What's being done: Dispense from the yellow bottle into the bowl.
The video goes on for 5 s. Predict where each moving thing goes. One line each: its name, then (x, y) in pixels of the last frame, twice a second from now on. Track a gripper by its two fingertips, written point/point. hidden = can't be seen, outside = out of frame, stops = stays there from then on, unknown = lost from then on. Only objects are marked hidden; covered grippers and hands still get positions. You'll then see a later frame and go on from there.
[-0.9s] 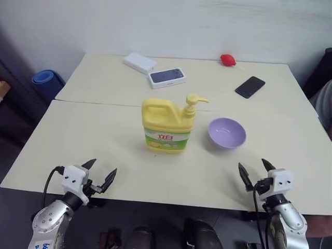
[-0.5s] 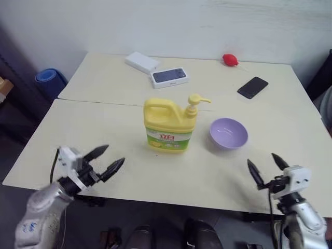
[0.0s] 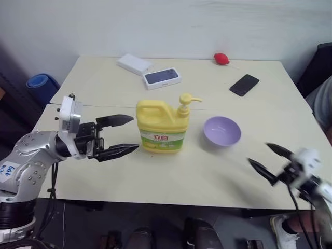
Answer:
purple bowl: (227, 133) (227, 133) (226, 130) (225, 121) (217, 117) (215, 114) (216, 112) (216, 111) (217, 113) (222, 119) (235, 131)
left gripper: (134, 118)/(140, 145) (140, 118)/(148, 143) (140, 117)/(149, 141) (150, 70)/(157, 103) (186, 73)/(187, 82) (200, 83)/(200, 86) (201, 88)/(202, 90) (201, 89)/(202, 91) (201, 89)/(201, 92) (183, 101)/(184, 106) (142, 132)/(148, 142)
right gripper: (247, 158)/(266, 143) (205, 150)/(217, 137) (210, 140)/(217, 135) (214, 137)/(220, 132) (209, 137)/(214, 130) (207, 134)/(212, 127) (207, 132)/(212, 125) (208, 131)/(213, 124) (208, 132)/(213, 125) (212, 139)/(219, 130) (223, 149)/(231, 135)

